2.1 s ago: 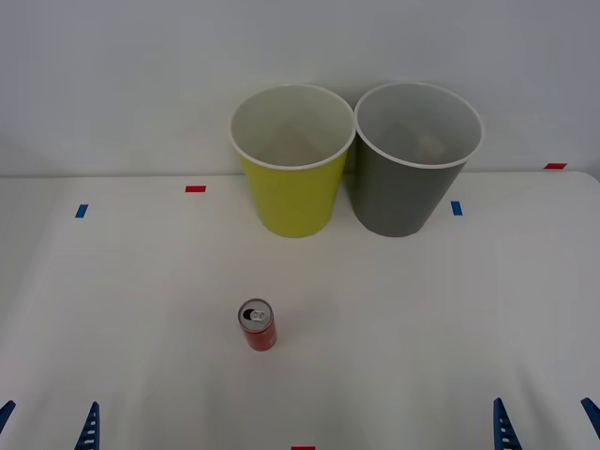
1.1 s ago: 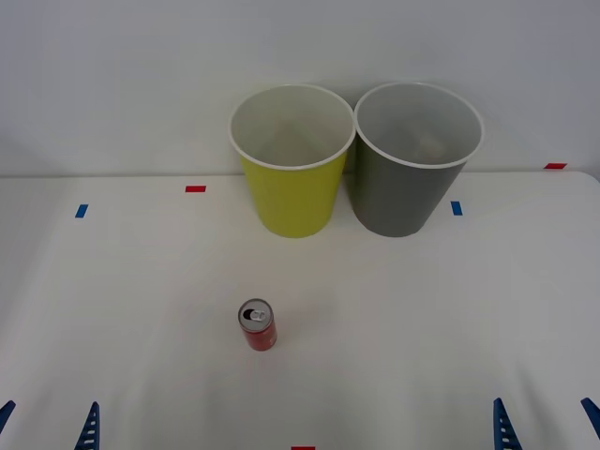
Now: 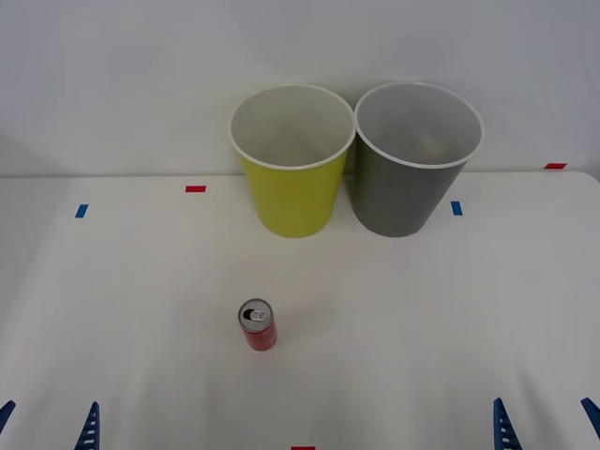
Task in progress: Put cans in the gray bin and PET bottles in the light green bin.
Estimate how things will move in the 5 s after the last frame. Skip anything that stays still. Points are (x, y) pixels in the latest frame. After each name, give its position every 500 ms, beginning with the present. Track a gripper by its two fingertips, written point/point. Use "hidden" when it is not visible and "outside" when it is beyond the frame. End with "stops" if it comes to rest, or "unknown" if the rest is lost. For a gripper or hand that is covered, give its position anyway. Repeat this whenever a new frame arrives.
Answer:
robot's left gripper: (92, 407)/(16, 405) (92, 407)/(16, 405) (92, 407)/(16, 405) (92, 407)/(16, 405) (101, 422)/(28, 413) (113, 411)/(49, 389) (156, 403)/(103, 367) (189, 384)/(143, 342) (222, 376)/(180, 332) (237, 361)/(197, 318) (259, 352)/(219, 310)

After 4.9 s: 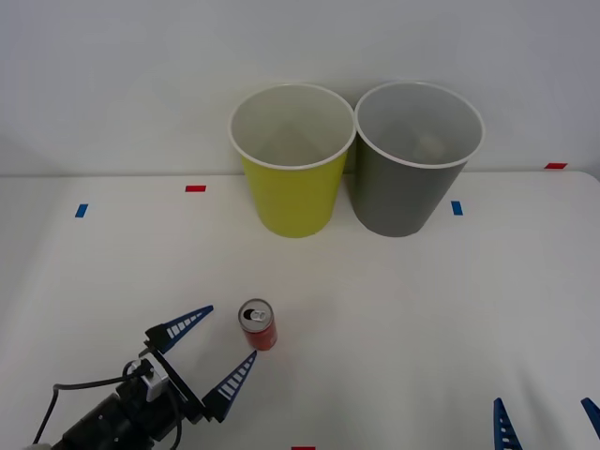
red soda can: (258, 324) (258, 324) (258, 324) (259, 325) (261, 326) (262, 317) (262, 302) (240, 275) (210, 238) (178, 170) (188, 101)
robot's left gripper: (254, 353)/(214, 311) (275, 337)/(235, 297) (287, 333)/(246, 293) (291, 328)/(255, 293) (277, 313)/(273, 309) (274, 313)/(272, 310) (276, 293)/(274, 290) (268, 265)/(265, 262) (232, 227)/(229, 224) (201, 159)/(197, 156) (209, 87)/(204, 83)

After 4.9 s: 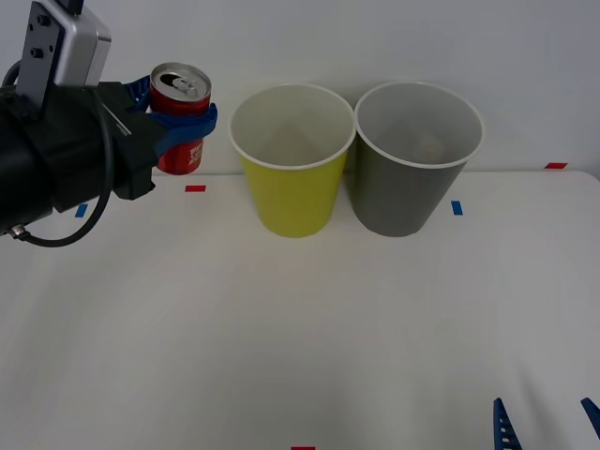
red soda can: (180, 118) (211, 55) (281, 21) (344, 2) (388, 0) (417, 3) (433, 9) (446, 23) (455, 38) (456, 39) hidden
robot's left gripper: (206, 104)/(202, 100) (233, 32)/(228, 29) outside outside outside outside outside outside (481, 14)/(477, 12) (476, 17)/(471, 15) (492, 8)/outside

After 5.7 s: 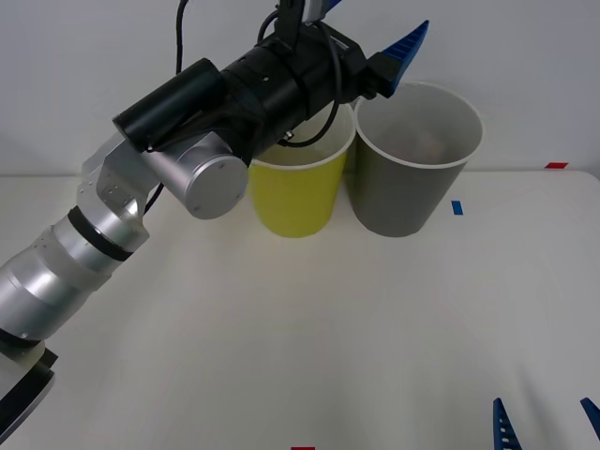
robot's left gripper: (421, 28)/outside (357, 61)/(295, 22) (293, 92)/(232, 55) (243, 139)/(182, 107) (211, 171)/(152, 143) (185, 217)/(119, 190) (157, 285)/(91, 267) (142, 332)/(73, 316) (118, 389)/(43, 376) (116, 420)/(39, 410) (117, 422)/(40, 411)

